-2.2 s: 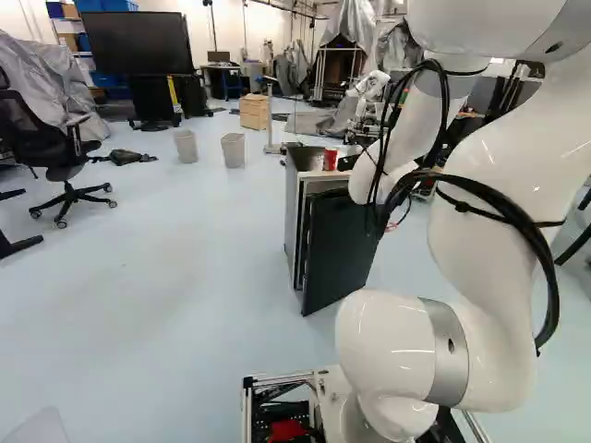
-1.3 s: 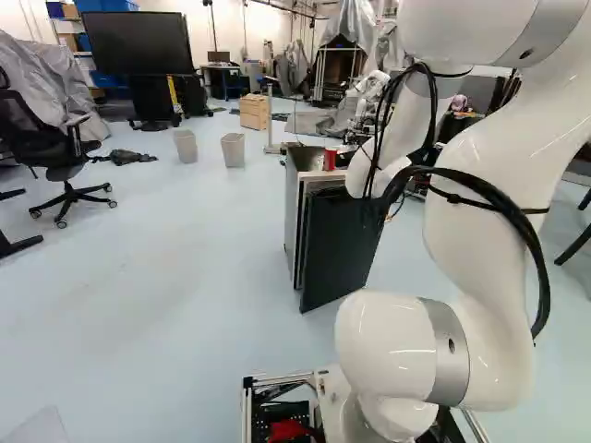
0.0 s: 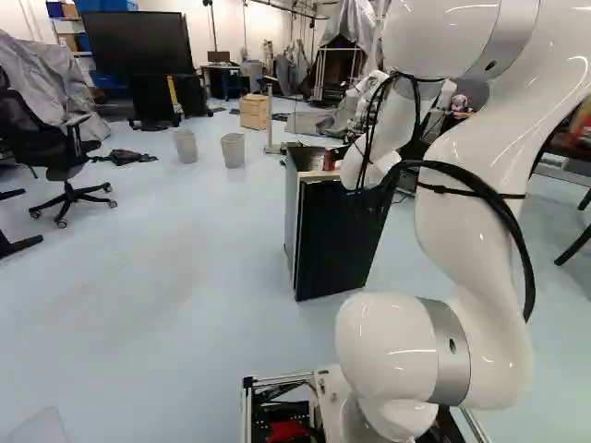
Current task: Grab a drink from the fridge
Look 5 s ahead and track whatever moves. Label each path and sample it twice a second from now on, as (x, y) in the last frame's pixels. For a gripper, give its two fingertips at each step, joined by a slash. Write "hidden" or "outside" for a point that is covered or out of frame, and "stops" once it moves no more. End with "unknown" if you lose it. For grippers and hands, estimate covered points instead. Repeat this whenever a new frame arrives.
robot's right gripper: (329, 196)/(358, 189) (328, 194)/(357, 187) (328, 198)/(358, 190) (328, 198)/(358, 190) (327, 196)/(356, 188) (326, 194)/(355, 186) (326, 193)/(354, 186) (328, 198)/(358, 191) (325, 186)/(357, 180) (322, 164)/(354, 161) (319, 147)/(352, 147)

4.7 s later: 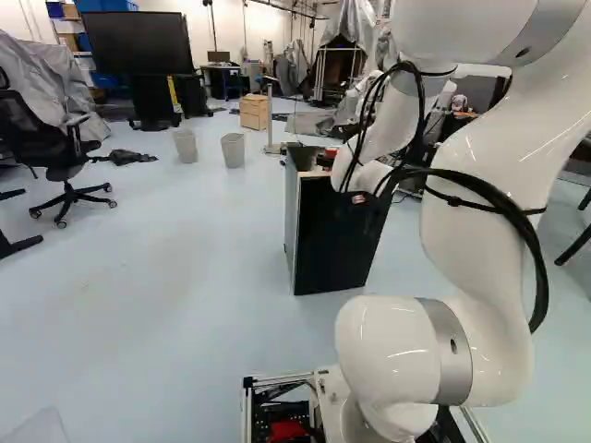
robot's right gripper: (320, 156)/(353, 154) (318, 146)/(351, 147) (310, 151)/(342, 153) (309, 157)/(340, 158) (313, 156)/(342, 158) (317, 156)/(337, 157) (322, 152)/(333, 152) (323, 144)/(334, 144) (323, 138)/(335, 138) (323, 139)/(334, 139) (321, 142)/(333, 143)

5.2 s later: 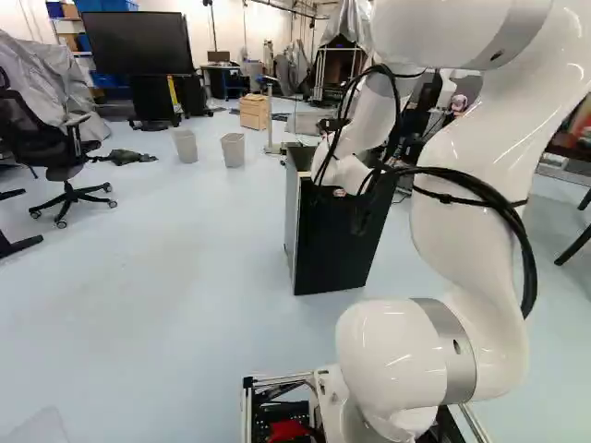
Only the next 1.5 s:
red drink can: hidden (326, 162) (327, 170) (327, 185)
robot's right gripper: (320, 145)/(332, 145) (318, 156)/(331, 157) (317, 173)/(331, 173) (316, 188)/(331, 187)

